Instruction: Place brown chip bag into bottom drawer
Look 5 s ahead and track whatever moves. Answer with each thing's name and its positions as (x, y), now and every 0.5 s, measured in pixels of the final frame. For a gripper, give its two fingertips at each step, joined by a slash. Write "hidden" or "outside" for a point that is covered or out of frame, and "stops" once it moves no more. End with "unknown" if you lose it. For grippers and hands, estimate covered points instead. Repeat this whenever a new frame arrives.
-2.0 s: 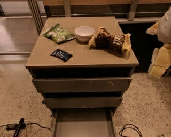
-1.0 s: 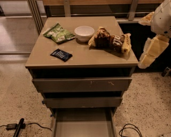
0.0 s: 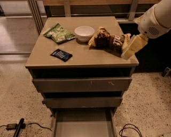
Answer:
robot gripper: (123, 58)/(134, 21) (120, 58)/(131, 21) (114, 57)/(126, 22) (110, 56)/(123, 23) (106, 55)/(119, 24) (103, 54)/(115, 25) (102, 54)/(114, 26) (103, 46)/(108, 34) (103, 43)/(106, 37) (104, 42)/(107, 36) (104, 41)/(107, 36)

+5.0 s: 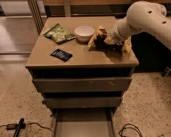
brown chip bag: (111, 41) (115, 40) (122, 37) (129, 42) (136, 48) (126, 57) (118, 65) (111, 80) (104, 95) (97, 107) (93, 111)
robot gripper: (104, 41)/(107, 36) (108, 38)/(111, 33) (115, 32)/(118, 29) (123, 37)/(125, 34) (130, 42)/(132, 39) (120, 53)/(122, 50) (112, 61)/(114, 59) (106, 77)/(107, 74) (99, 93)/(101, 88) (93, 105)/(94, 100) (89, 111)/(89, 106)

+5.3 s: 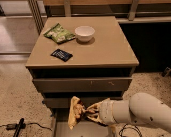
brown chip bag: (90, 114) (89, 111) (89, 111) (92, 113) (94, 115) (92, 117) (91, 118) (89, 121) (87, 124) (87, 124) (88, 125)
robot gripper: (85, 114)/(86, 111) (85, 112)/(85, 108) (85, 112)/(85, 108) (88, 113)/(88, 109) (89, 114)/(90, 111) (88, 117)/(89, 114) (87, 118)/(88, 115) (85, 120)/(86, 117) (83, 122)/(84, 119) (84, 123)/(85, 120) (85, 124)/(86, 121)

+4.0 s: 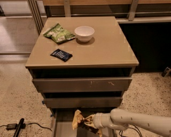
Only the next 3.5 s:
brown chip bag: (87, 124) (87, 124) (88, 125) (90, 126) (92, 125) stops
robot gripper: (83, 122)/(84, 119) (84, 123)/(85, 120) (85, 124)/(86, 121) (87, 124)/(88, 121) (89, 123)/(90, 120) (89, 123)/(90, 120) (89, 125)/(91, 118) (88, 128)/(92, 116)

